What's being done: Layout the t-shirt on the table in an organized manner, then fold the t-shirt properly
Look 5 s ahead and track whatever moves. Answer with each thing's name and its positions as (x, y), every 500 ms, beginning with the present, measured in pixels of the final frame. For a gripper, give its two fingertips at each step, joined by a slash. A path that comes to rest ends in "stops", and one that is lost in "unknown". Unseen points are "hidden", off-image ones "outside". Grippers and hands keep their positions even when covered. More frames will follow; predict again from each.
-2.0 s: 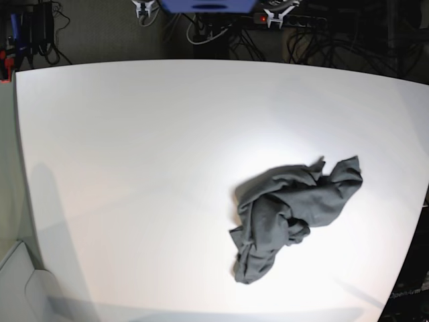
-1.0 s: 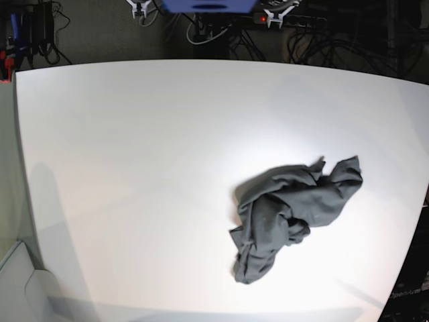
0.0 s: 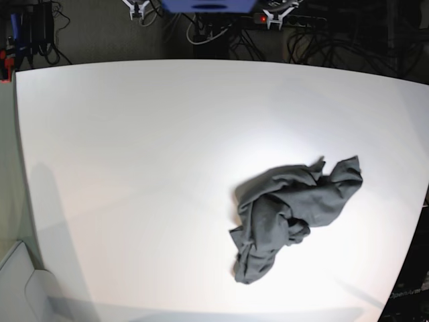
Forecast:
robot's left gripper: outside outside outside outside (306, 16)/(306, 16) (323, 48)/(322, 48) (379, 82)/(371, 83) (387, 106)/(373, 108) (404, 129)/(389, 135) (414, 148)/(394, 158) (418, 151)/(398, 160)
robot's right gripper: outside outside outside outside (128, 18)/(128, 18) (103, 65)/(102, 65) (128, 122)/(122, 123) (201, 172)/(188, 183) (231, 195)/(216, 207) (252, 199)/(238, 210) (254, 201)/(240, 211)

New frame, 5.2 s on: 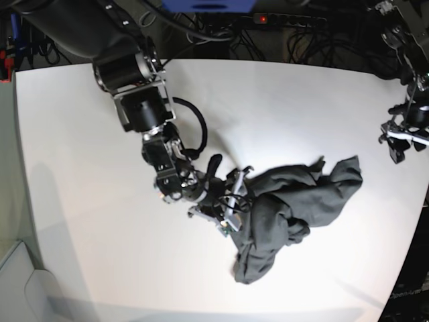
dark grey t-shirt: (290, 209) (290, 209) (260, 196) (230, 183) (200, 170) (237, 187) (303, 203) (291, 190) (263, 176) stops
robot's left gripper: (417, 152)/(397, 162) (416, 151)/(396, 160) (416, 152)/(397, 162) (415, 150)/(396, 160) (409, 146)/(388, 152) (413, 134)/(392, 139) (416, 123)/(395, 129) (418, 127)/(398, 134) (395, 140)/(373, 144) (316, 182)/(294, 185) (296, 187)/(276, 197)
robot's right gripper: (253, 198)/(240, 207) (249, 203)/(245, 205) (248, 197)/(246, 198) (235, 218)/(233, 219) (217, 238)/(216, 239) (254, 253)/(253, 255) (339, 275)/(338, 278) (215, 220)/(214, 221) (156, 212)/(129, 227) (153, 182)/(126, 198) (153, 167)/(127, 182)

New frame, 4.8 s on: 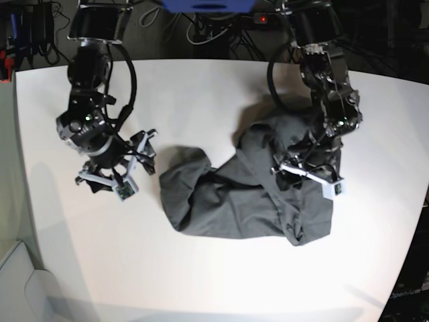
dark grey t-shirt: (263, 176) (263, 176) (263, 176) (263, 176) (263, 176) (263, 176) (263, 176) (281, 171) (325, 156) (333, 155) (334, 162)
robot's left gripper: (303, 179)/(282, 186) (281, 189)/(262, 200) (278, 186)/(271, 191) (275, 184)/(275, 184) (310, 195)/(310, 195) (287, 182)/(267, 197) (274, 181)/(272, 182) (299, 209)/(298, 210) (410, 178)/(410, 179) (381, 172)/(380, 174) (348, 217)/(348, 219)
robot's right gripper: (153, 172)/(127, 188) (154, 168)/(128, 184) (151, 168)/(125, 183) (151, 168)/(125, 183) (151, 168)/(125, 184) (152, 168)/(126, 183) (152, 167)/(126, 183) (153, 162)/(128, 177) (159, 164)/(134, 179) (190, 151)/(167, 170) (184, 144)/(161, 163)

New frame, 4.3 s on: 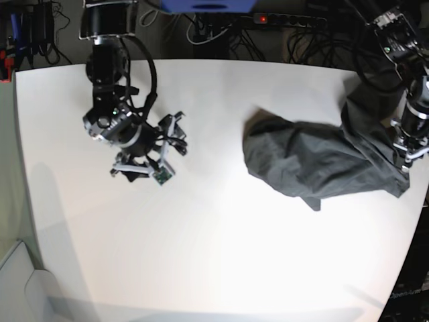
dark grey t-shirt: (332, 153) (334, 159) (335, 165) (337, 172) (317, 177) (316, 174) stops
robot's left gripper: (403, 168)/(402, 170) (341, 203)/(341, 204) (389, 236)/(388, 237) (399, 264)/(399, 265) (306, 259)/(304, 261) (358, 233)/(331, 250) outside/(424, 156) outside outside outside outside
robot's right gripper: (184, 155)/(160, 173) (190, 149)/(167, 168) (179, 143)/(156, 162) (181, 144)/(158, 163) (189, 133)/(166, 151) (238, 108)/(216, 131) (282, 76)/(266, 103) (307, 63)/(296, 92) (312, 58)/(302, 88) stops

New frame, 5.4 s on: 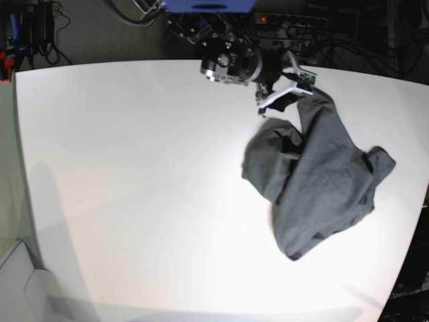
dark grey t-shirt: (316, 174) (316, 174) (316, 174) (316, 174) (316, 174) (316, 175) (316, 182) (296, 194) (209, 218) (172, 209) (172, 209)
robot's left gripper: outside outside outside outside outside outside outside outside outside/(428, 104) outside/(426, 105) (367, 181)/(333, 193)
robot's right gripper: (314, 61)/(305, 92) (312, 58)/(304, 87) (319, 87)/(309, 115) (317, 89)/(305, 114) (317, 95)/(304, 118) (312, 101)/(306, 112) (311, 108)/(310, 109) (249, 232)/(247, 233) (36, 318)/(35, 318) (43, 202)/(31, 198) (60, 187)/(32, 183)

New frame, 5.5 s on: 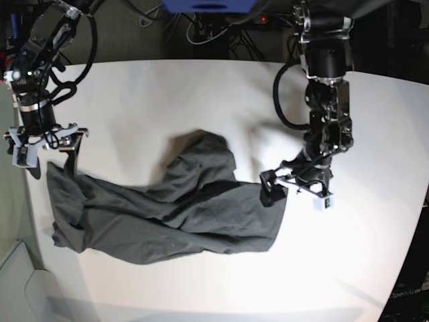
dark grey t-shirt: (172, 209) (172, 209) (172, 209) (184, 203) (214, 191) (232, 184) (238, 182) (241, 178) (236, 176) (239, 171) (246, 166)
robot's left gripper: (298, 191)/(267, 202) (295, 200)/(264, 216) (275, 196)/(260, 205) (295, 198)/(295, 198) (378, 217)/(377, 217) (380, 185)/(379, 185) (391, 171)/(391, 171) (393, 159)/(393, 159) (400, 151)/(400, 151) (395, 145)/(395, 146) (397, 142)/(397, 142)
robot's right gripper: (73, 178)/(43, 177) (73, 178)/(43, 178) (73, 180)/(42, 179) (73, 186)/(43, 185) (137, 167)/(105, 176) (218, 124)/(190, 144) (231, 115)/(206, 131) (219, 120)/(217, 121) (159, 153)/(158, 154) (127, 159)/(126, 160) (130, 154)/(102, 164)

